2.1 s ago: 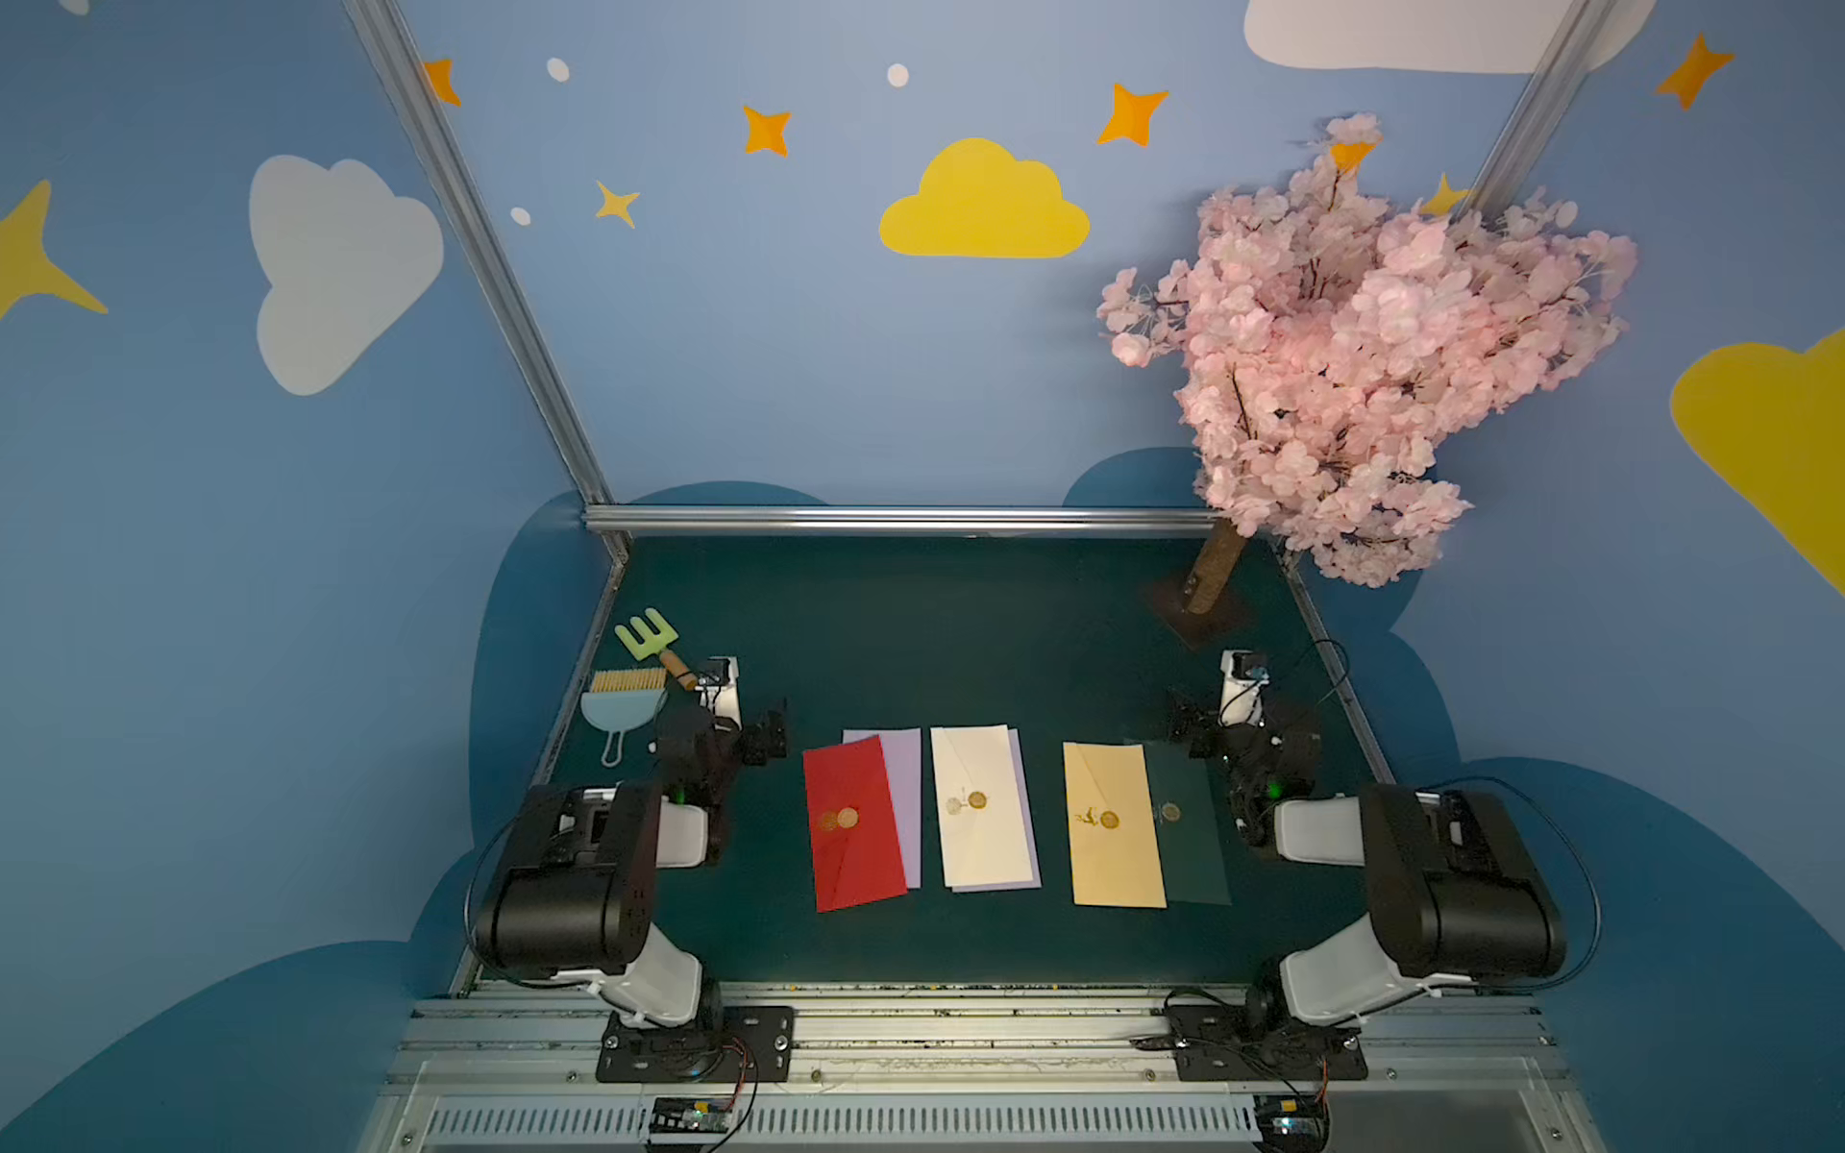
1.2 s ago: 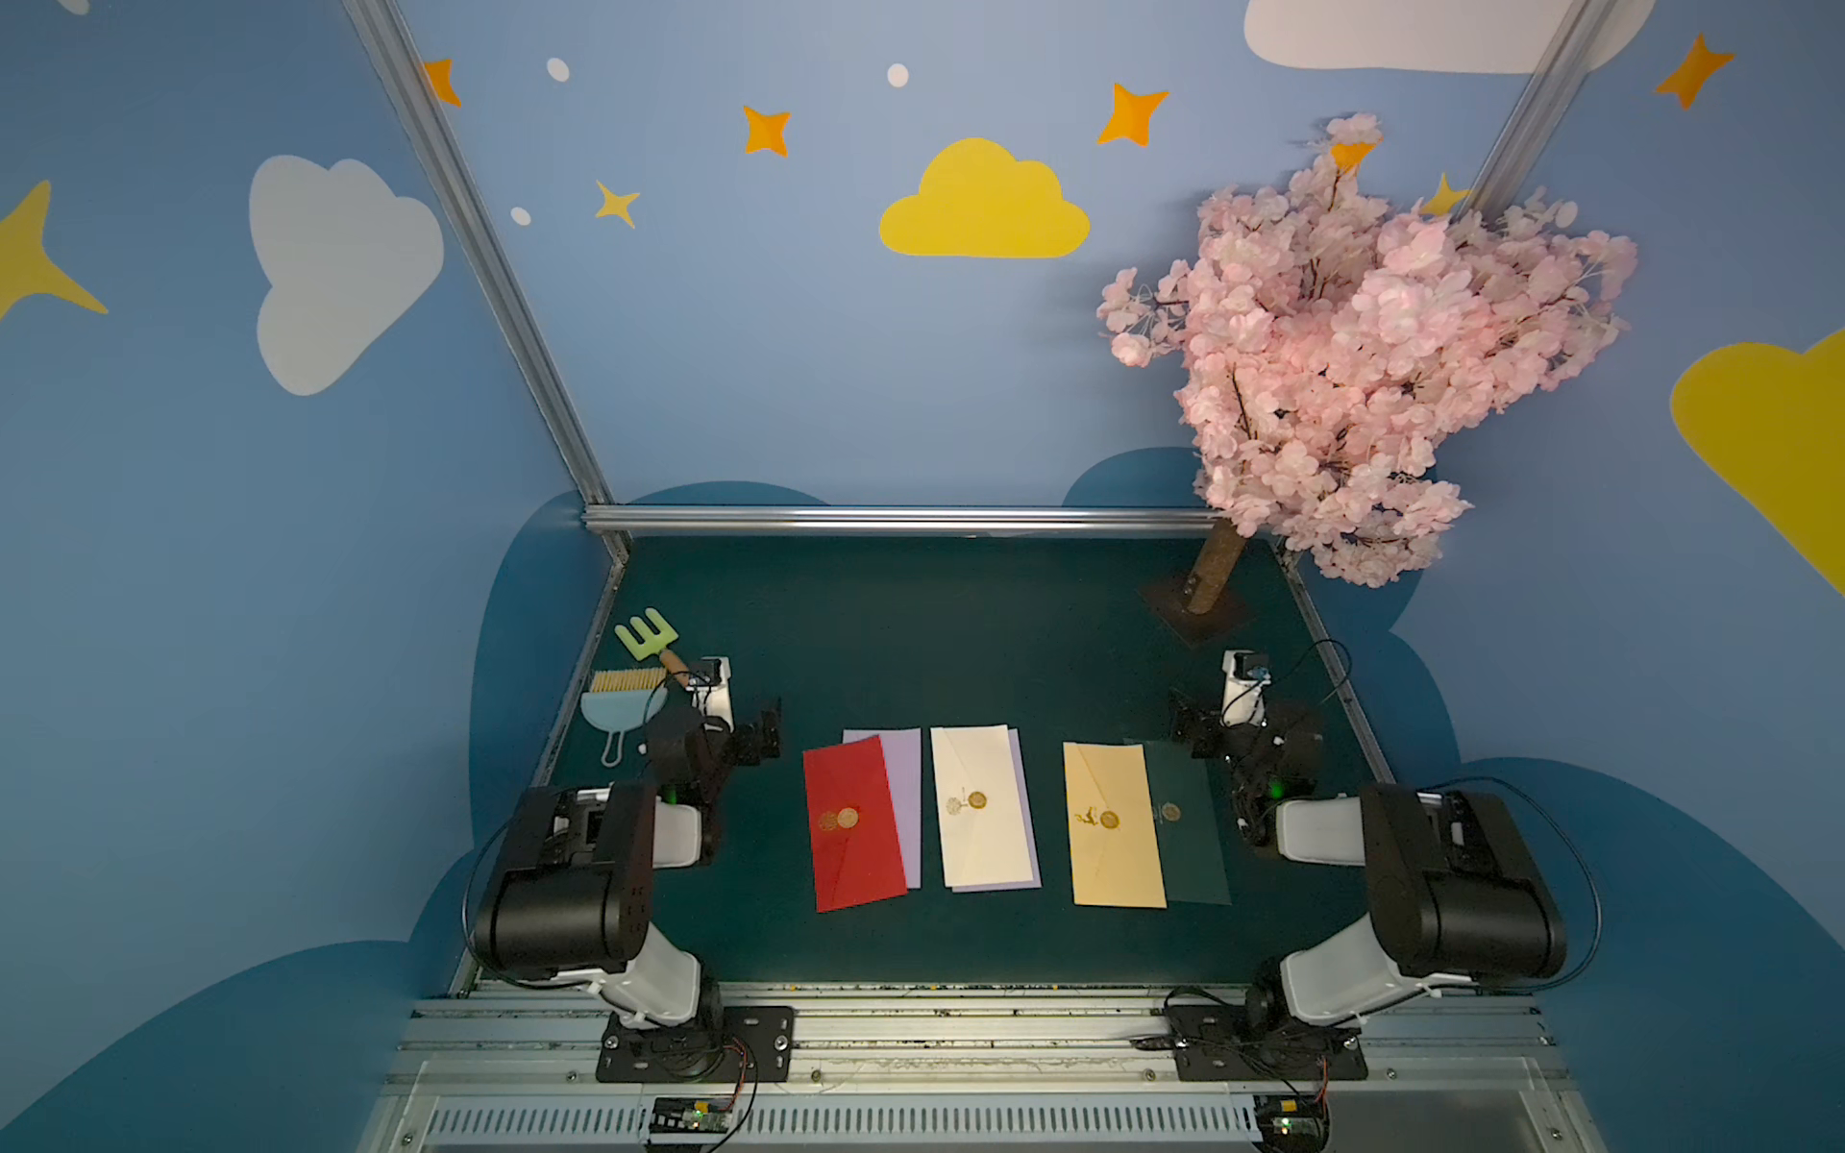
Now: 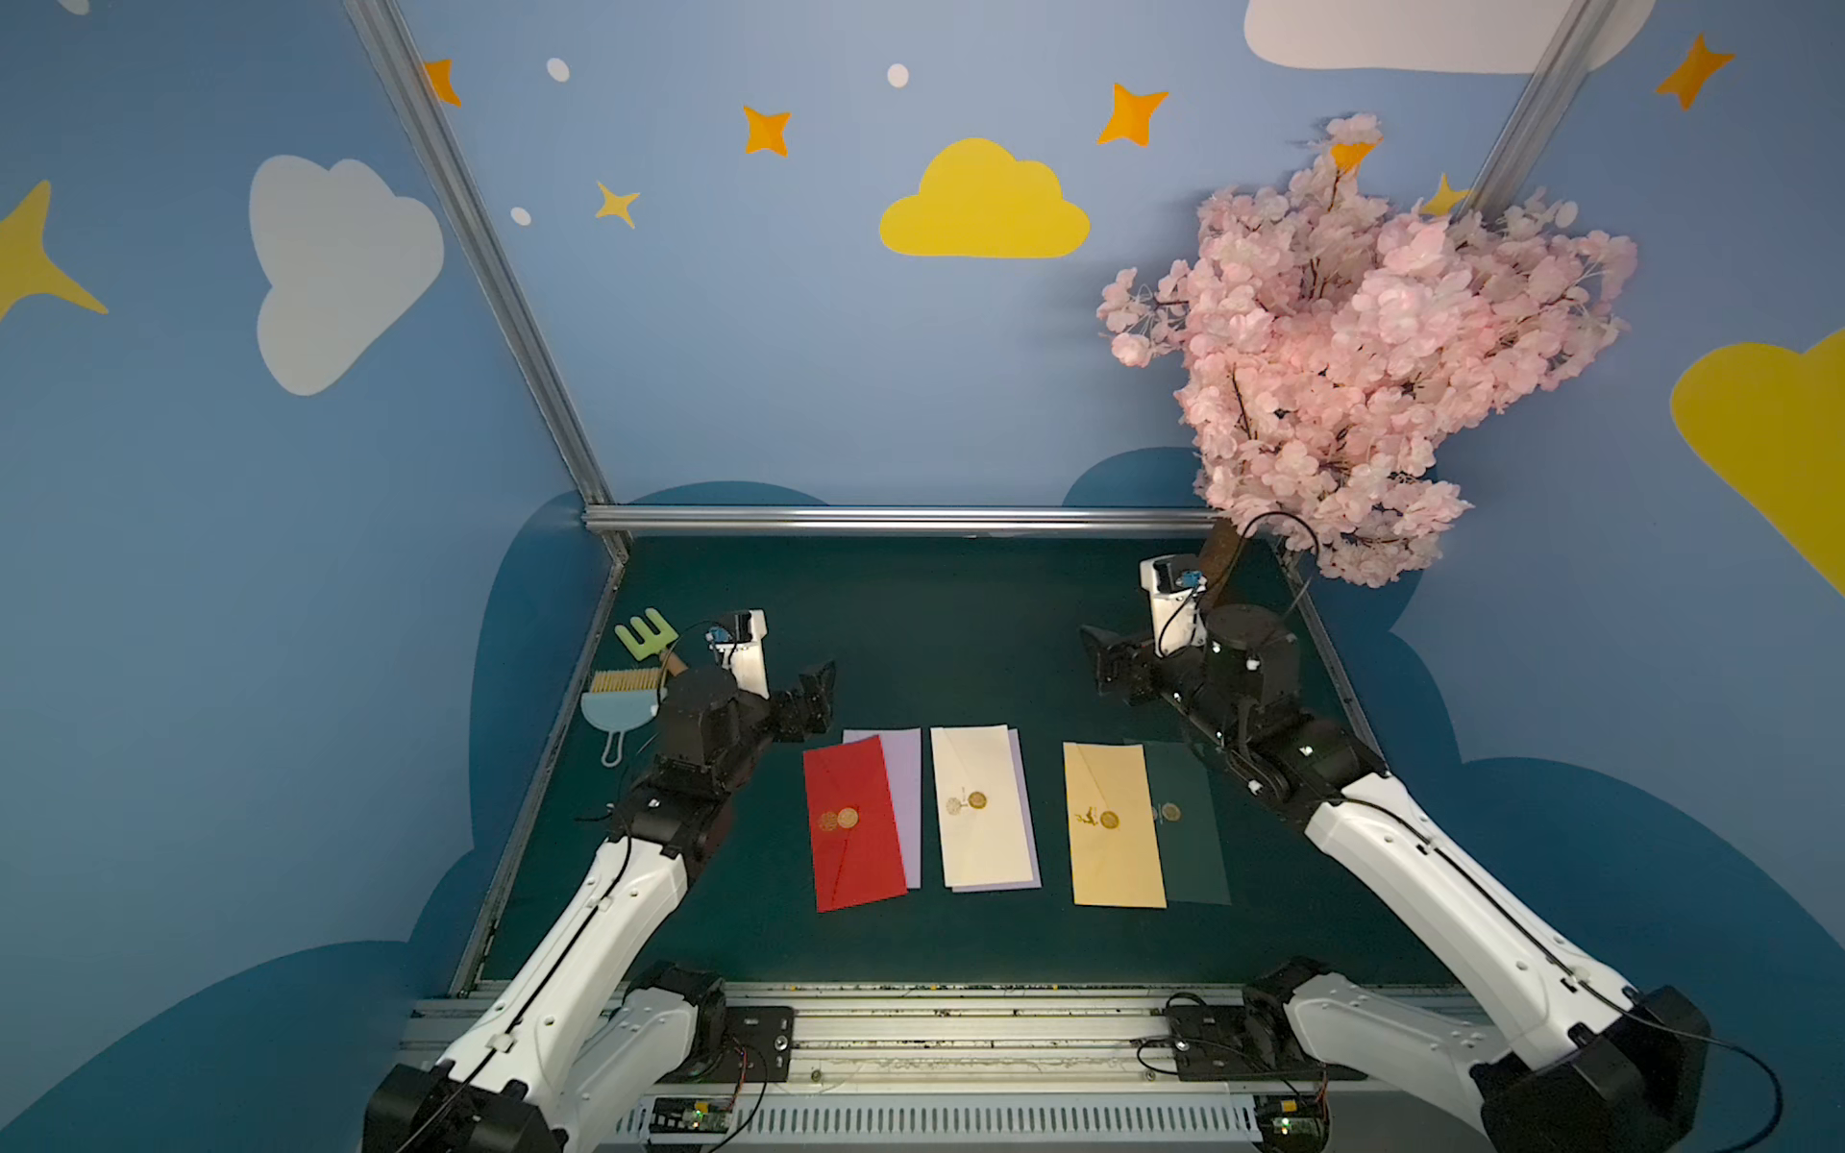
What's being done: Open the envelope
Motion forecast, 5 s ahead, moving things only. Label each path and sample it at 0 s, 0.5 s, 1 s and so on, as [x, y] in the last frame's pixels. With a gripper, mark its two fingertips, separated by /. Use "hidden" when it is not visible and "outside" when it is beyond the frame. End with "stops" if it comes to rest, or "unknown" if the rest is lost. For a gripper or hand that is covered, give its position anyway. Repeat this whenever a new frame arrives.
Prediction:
red envelope: [853, 824] [853, 824] [853, 824] [853, 824] [853, 824] [853, 824] [856, 824] [859, 827] [858, 830] [861, 825] [887, 789]
left gripper: [833, 663]/[827, 700] [826, 751]/[818, 770] [831, 819]/[817, 832] [837, 827]/[819, 840] [839, 827]/[821, 841] [839, 827]/[822, 842] [842, 825]/[824, 839] [846, 822]/[829, 836] [847, 822]/[830, 836] [844, 814]/[830, 829] [847, 770]/[837, 789]
right gripper: [1084, 628]/[1096, 672] [943, 721]/[966, 741] [878, 755]/[909, 764] [863, 752]/[894, 757] [865, 743]/[896, 748] [866, 738]/[895, 745] [860, 742]/[888, 748] [855, 759]/[878, 765] [856, 775]/[871, 780] [860, 774]/[868, 778] [887, 736]/[893, 742]

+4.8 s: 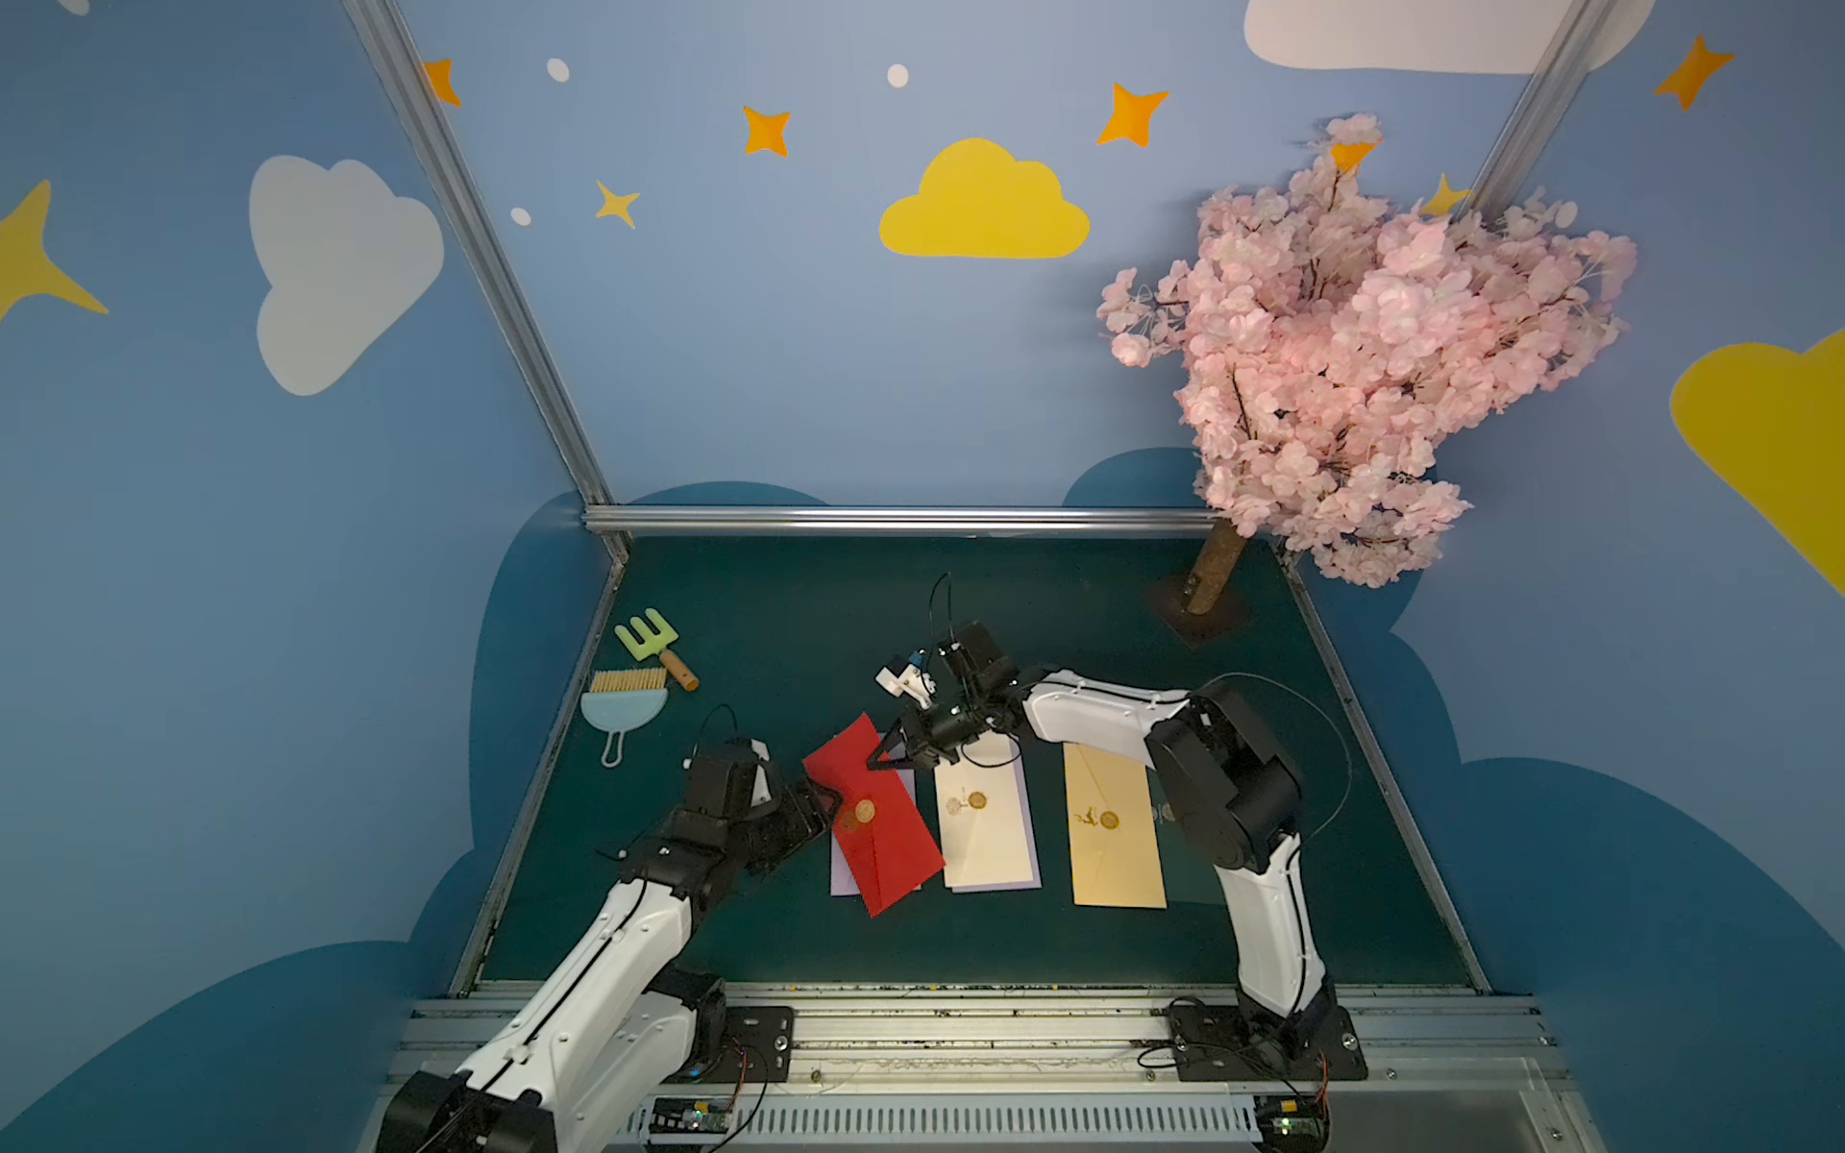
red envelope: [871, 816] [921, 741] [978, 737] [1008, 738] [1001, 741] [991, 741] [986, 738] [980, 741] stops
left gripper: [842, 798]/[830, 816] [861, 721]/[855, 744] [927, 775]/[922, 795] [976, 802]/[965, 819] [988, 795]/[971, 812] [979, 787]/[965, 804] [965, 781]/[954, 795] [960, 778]/[948, 793] stops
right gripper: [868, 761]/[873, 767] [927, 692]/[932, 698] [994, 692]/[997, 699] [1026, 693]/[1029, 702] [1017, 695]/[1020, 703] [1003, 695]/[1006, 703] [1000, 695]/[1003, 704] [997, 698]/[1000, 706] stops

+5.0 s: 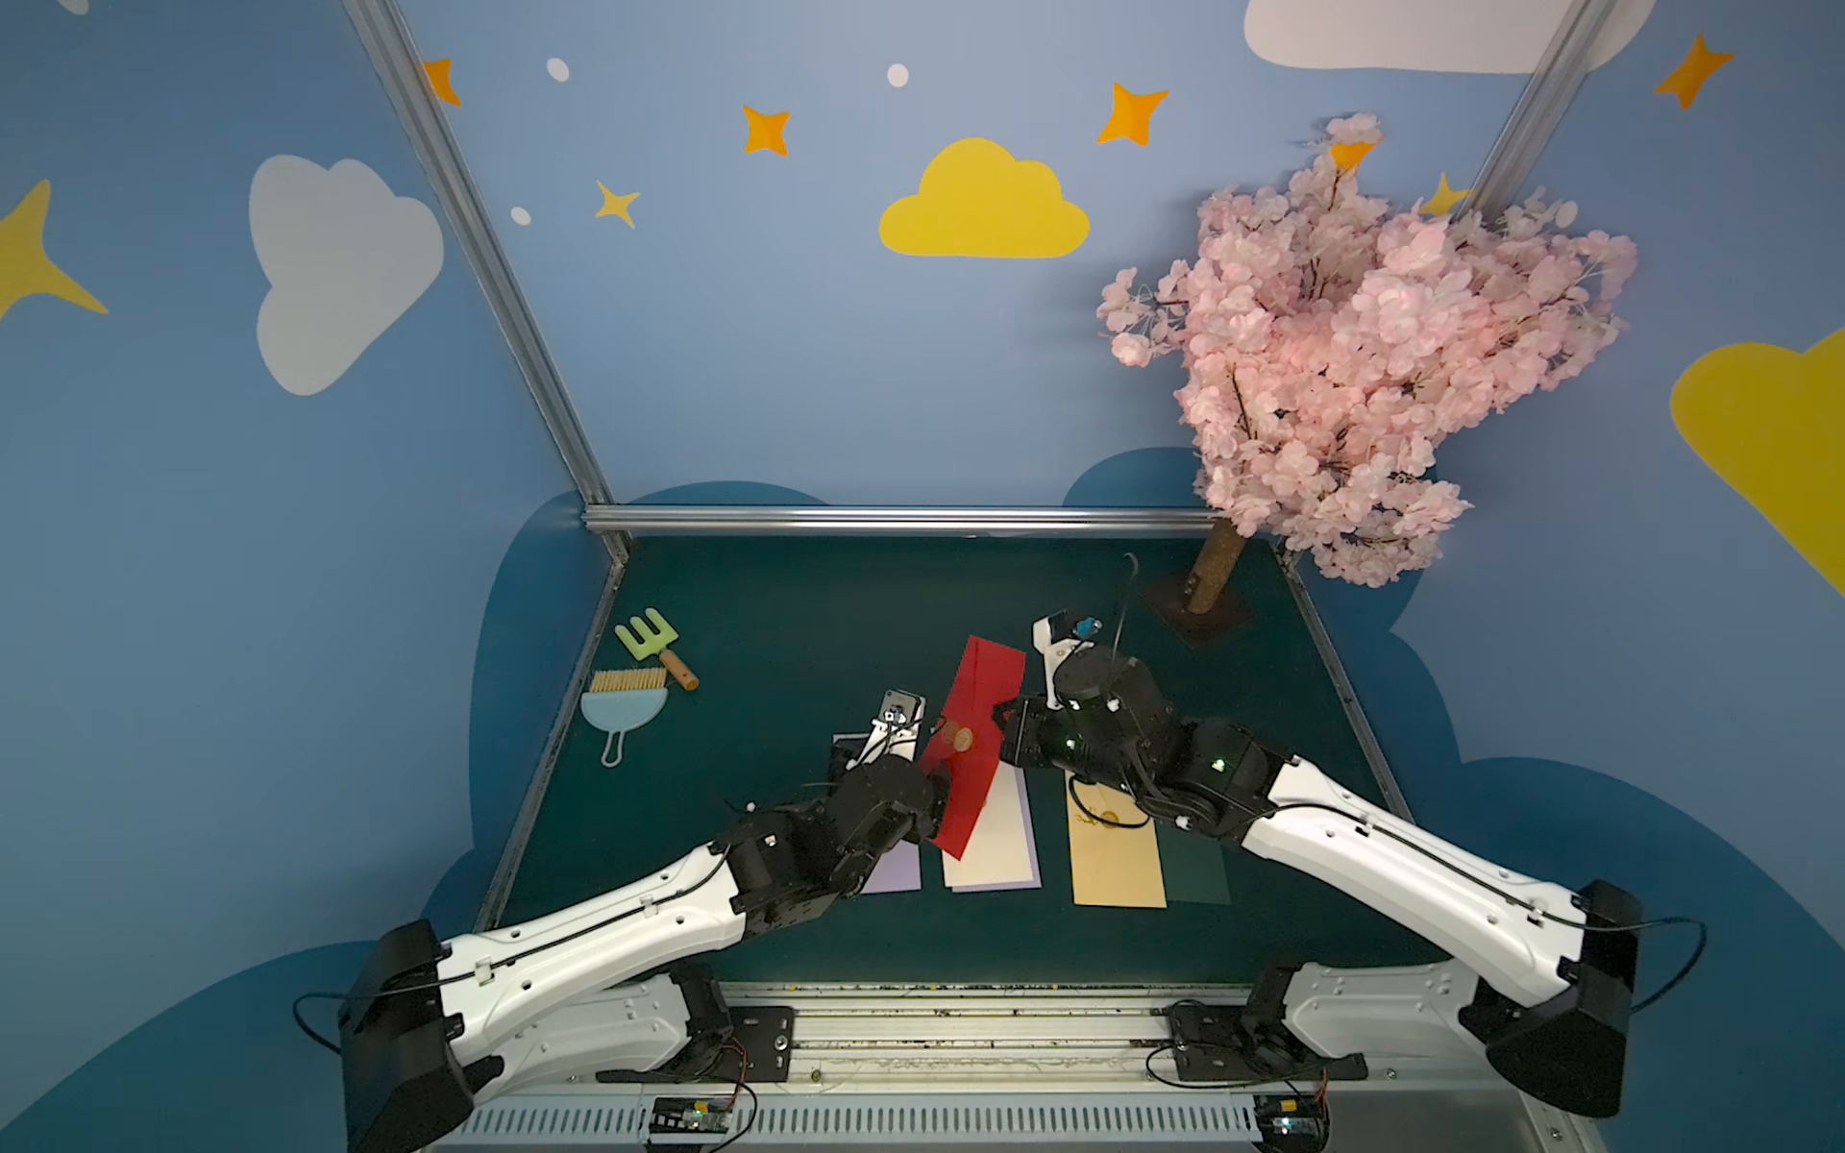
red envelope: [972, 744] [969, 746] [969, 747] [965, 747] [960, 748] [958, 752] [956, 758] [937, 767] [906, 779] [889, 759] [875, 745]
left gripper: [949, 775]/[940, 784] [946, 775]/[937, 784] [943, 775]/[937, 781] [942, 772]/[936, 778] [935, 771]/[929, 776] [929, 770]/[924, 775] [920, 770]/[917, 775] [898, 765]/[896, 771] [864, 754]/[863, 762] [855, 757]/[857, 763] [846, 748]/[849, 754]
right gripper: [992, 709]/[995, 715] [992, 712]/[995, 717] [992, 712]/[995, 718] [988, 715]/[991, 721] [985, 719]/[988, 724] [982, 723]/[985, 729] [977, 730]/[980, 736] [958, 739]/[960, 745] [922, 748]/[924, 754] [899, 743]/[902, 749] [884, 729]/[887, 734]

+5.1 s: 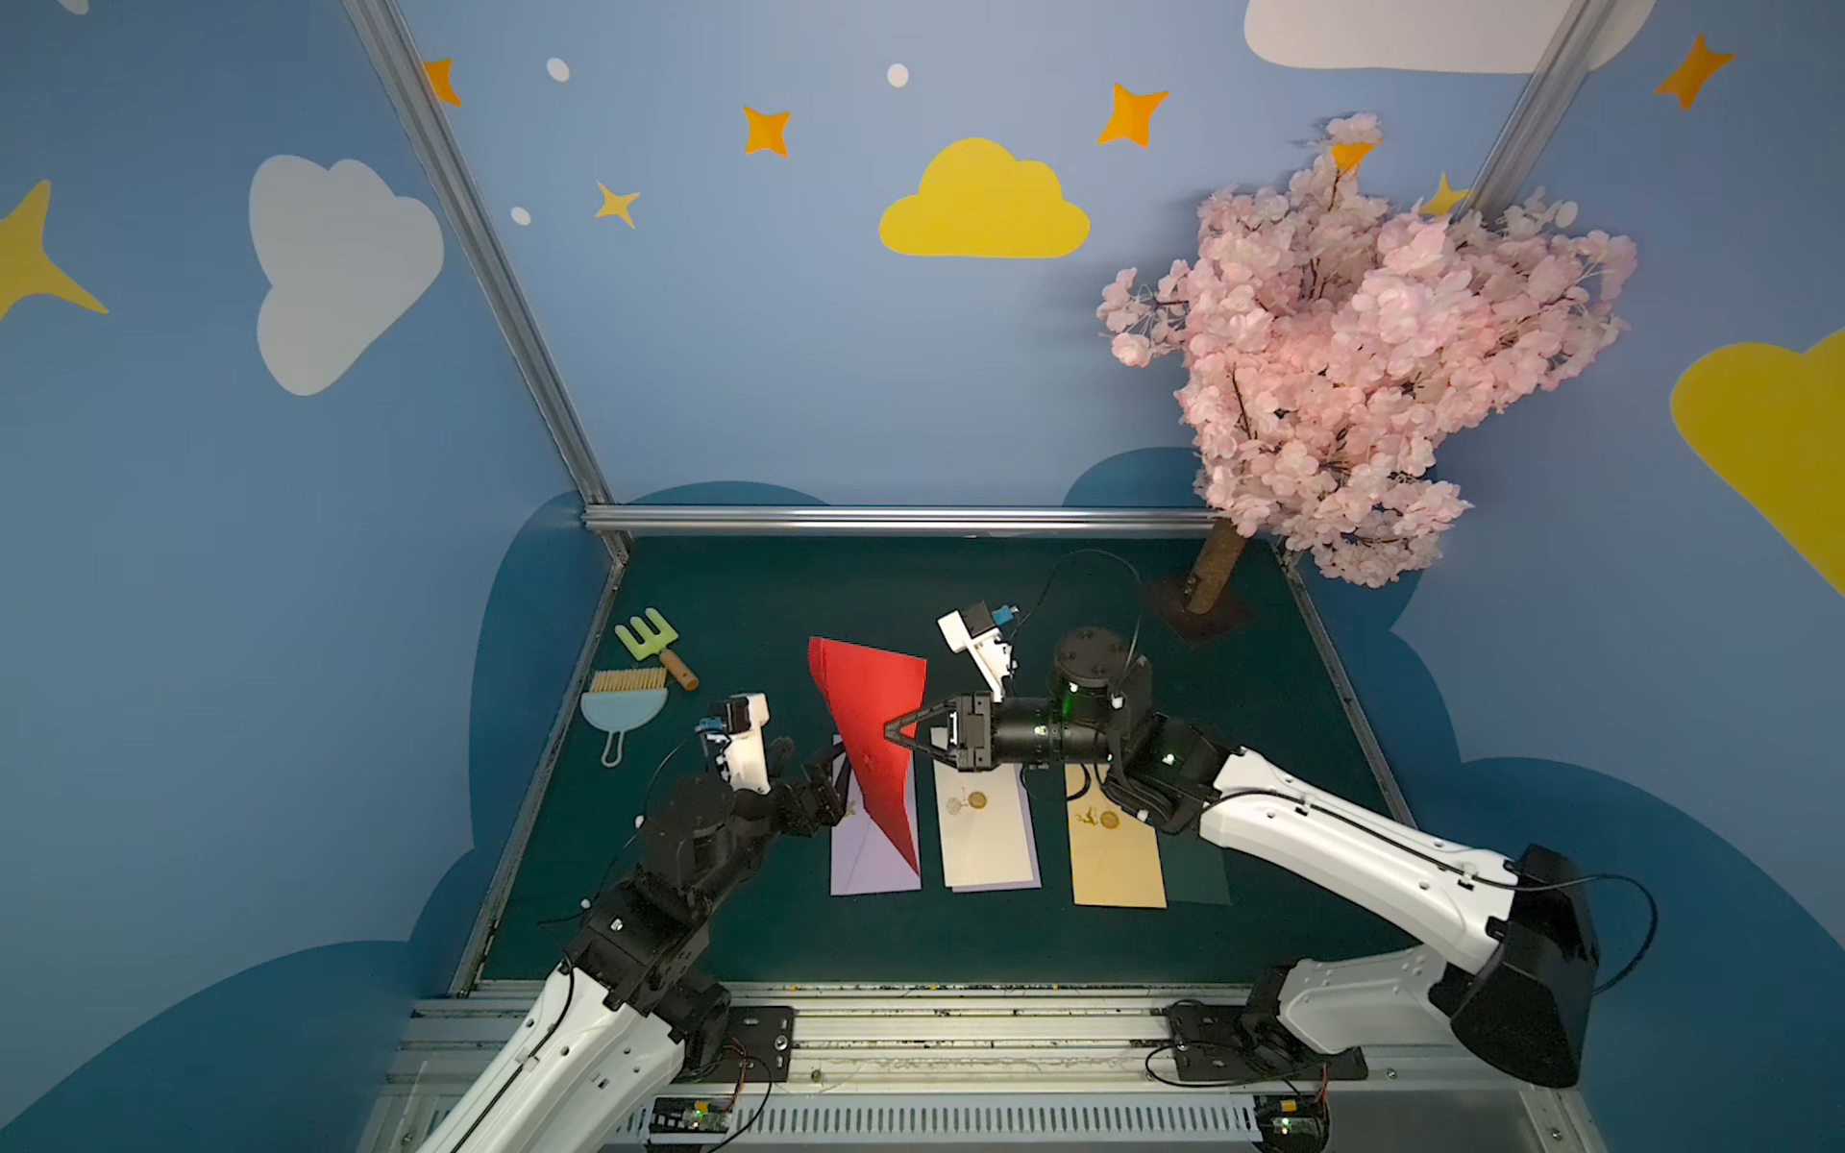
red envelope: [873, 744] [871, 724] [879, 700] [876, 715] [883, 715] [864, 689] [813, 622] [792, 582] [785, 620] [777, 634] [781, 641]
left gripper: [845, 747]/[848, 752] [839, 749]/[842, 755] [842, 758]/[845, 764] [836, 744]/[839, 749] [832, 738]/[835, 743] [822, 704]/[824, 710] [780, 627]/[783, 633] [765, 572]/[767, 578] [764, 605]/[764, 611] [750, 632]/[750, 637] [749, 639]/[749, 649]
right gripper: [882, 726]/[885, 732] [896, 703]/[899, 709] [928, 669]/[931, 675] [928, 680]/[931, 686] [937, 678]/[939, 686] [948, 688]/[956, 703] [974, 720]/[989, 737] [986, 743]/[1003, 757] [997, 750]/[1014, 765] stops

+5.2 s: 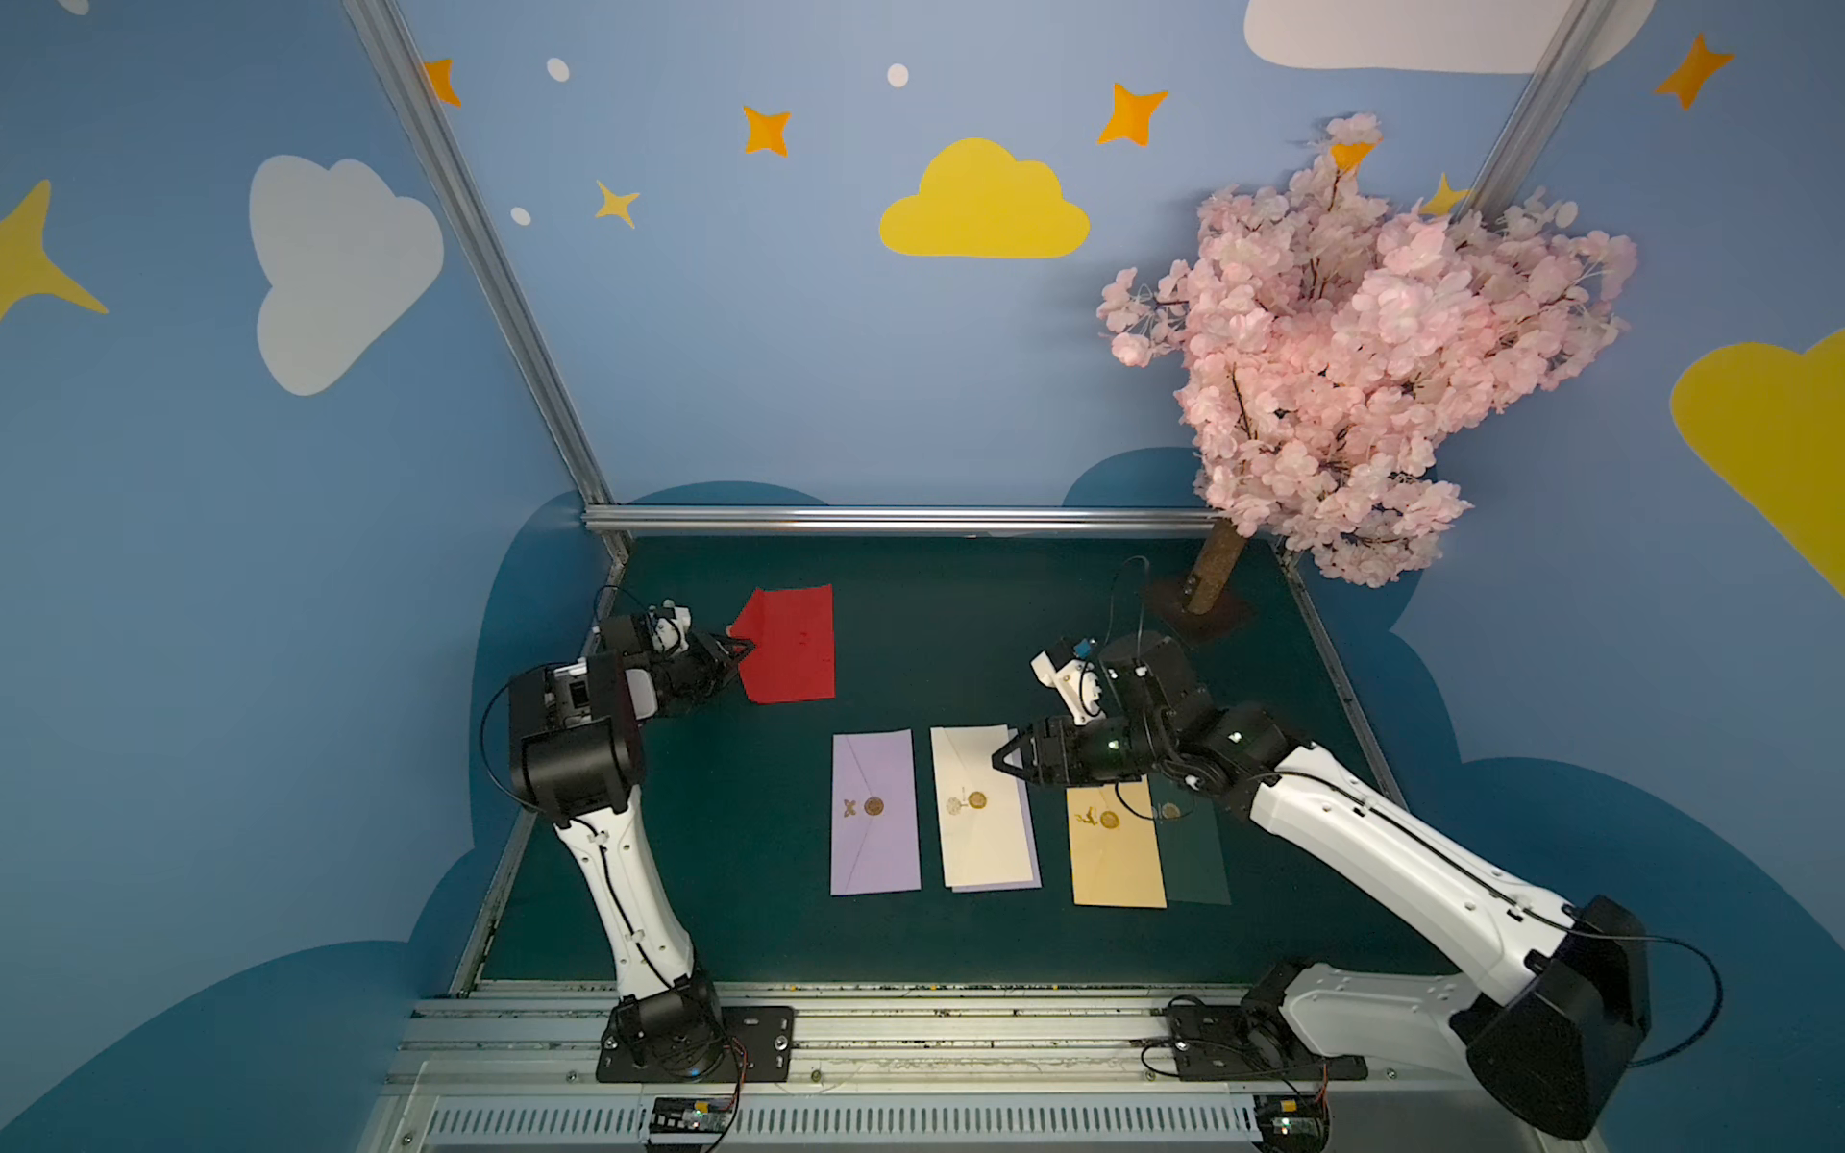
left gripper: [749, 640]/[749, 651] [723, 603]/[719, 621] [753, 639]/[747, 658] [823, 724]/[815, 742] [869, 781]/[859, 796] [870, 816]/[857, 831] [859, 833]/[846, 847] stops
right gripper: [992, 758]/[1009, 770] [985, 760]/[1005, 774] [961, 758]/[983, 772] [923, 754]/[950, 766] [912, 730]/[942, 741] [902, 710]/[933, 719] [892, 708]/[924, 717] [889, 711]/[921, 719] [881, 721]/[911, 729] [869, 736]/[894, 744] [857, 751]/[875, 758]

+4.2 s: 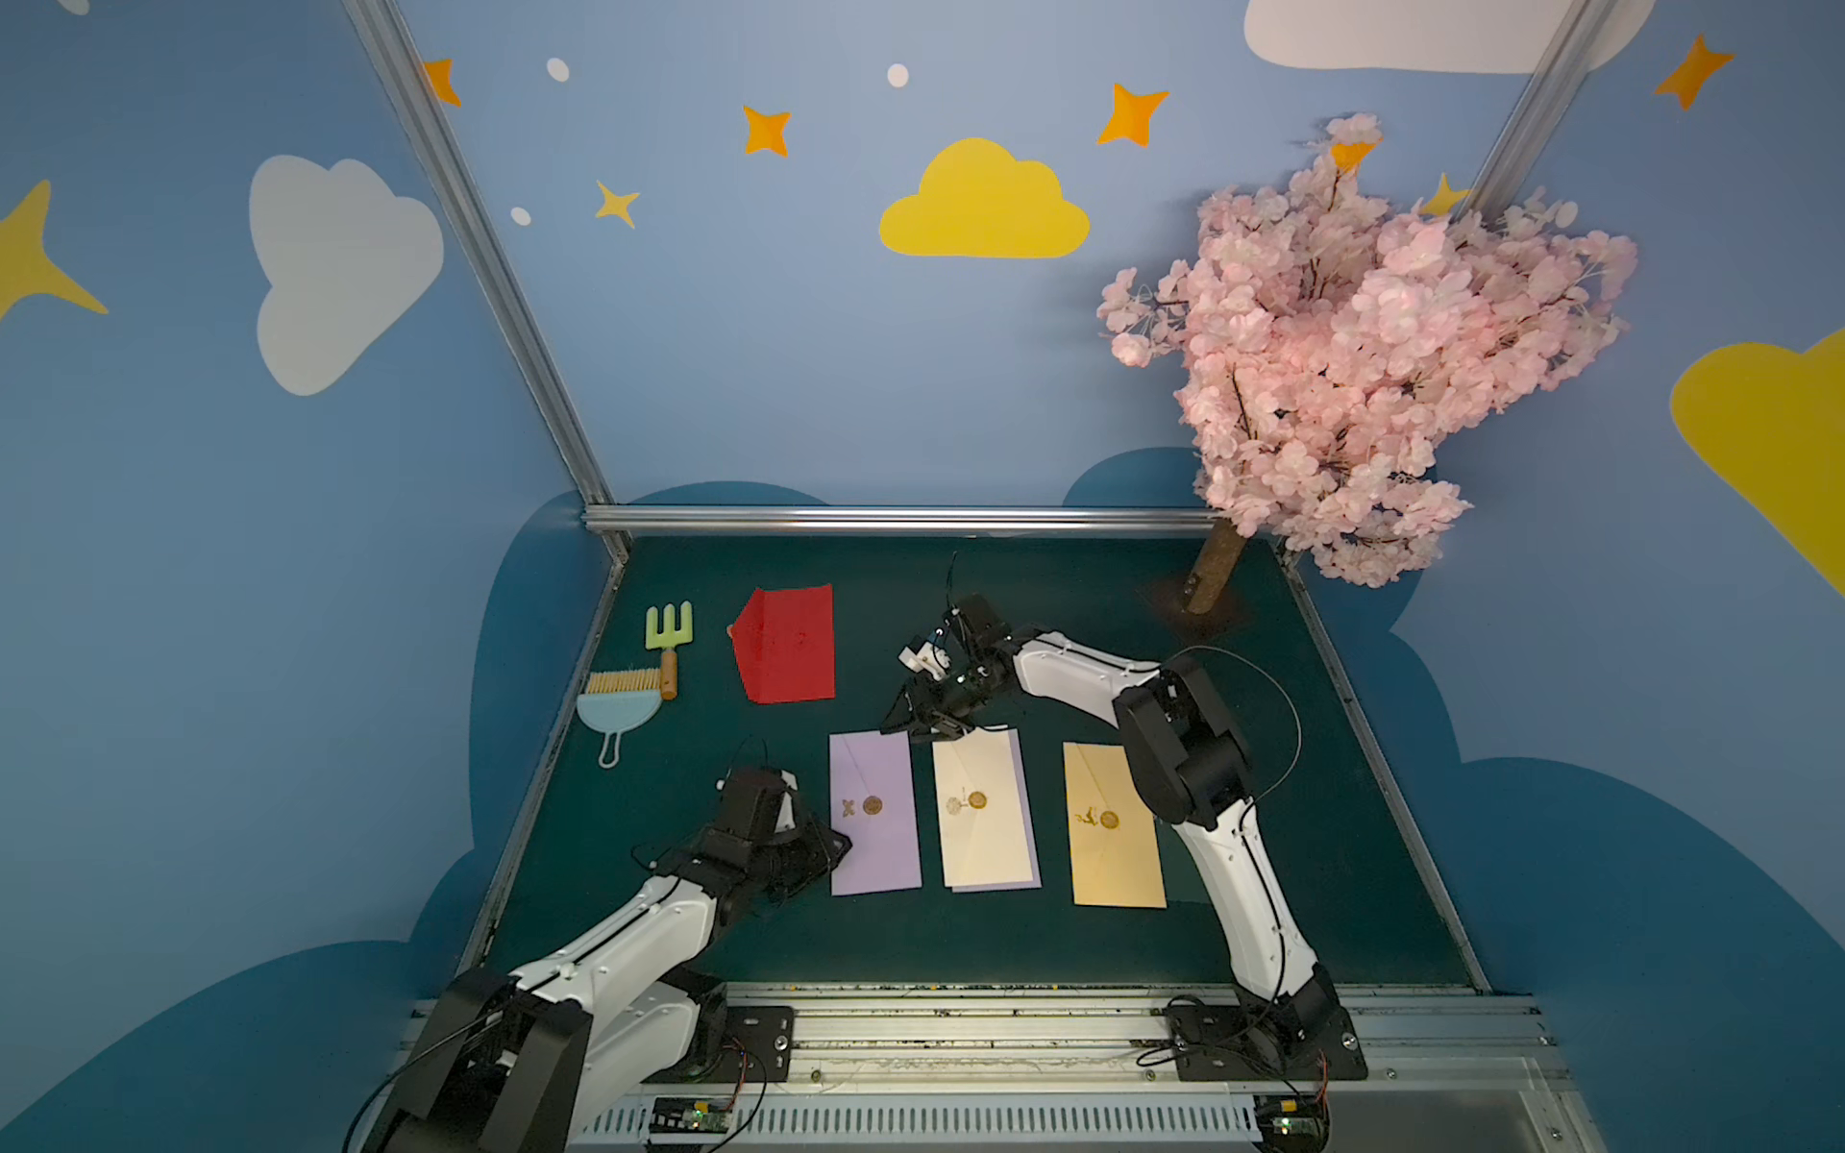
lavender envelope: [873, 813] [867, 806] [860, 800] [865, 793] [887, 785] [908, 778] [937, 764] [949, 755] [937, 744] stops
left gripper: [853, 839]/[842, 853] [851, 838]/[839, 852] [849, 837]/[837, 851] [852, 827]/[839, 845] [863, 806]/[846, 830] [873, 784]/[853, 816] [920, 798]/[914, 822] [937, 804]/[925, 822] [937, 798]/[925, 816] [928, 790]/[920, 807] [914, 787]/[908, 801]
right gripper: [876, 726]/[905, 735] [864, 742]/[886, 749] [852, 757]/[868, 764] [855, 764]/[865, 770] [880, 757]/[888, 764] [905, 749]/[911, 758] [940, 735]/[943, 744] [949, 726]/[951, 735] [937, 712]/[940, 721] stops

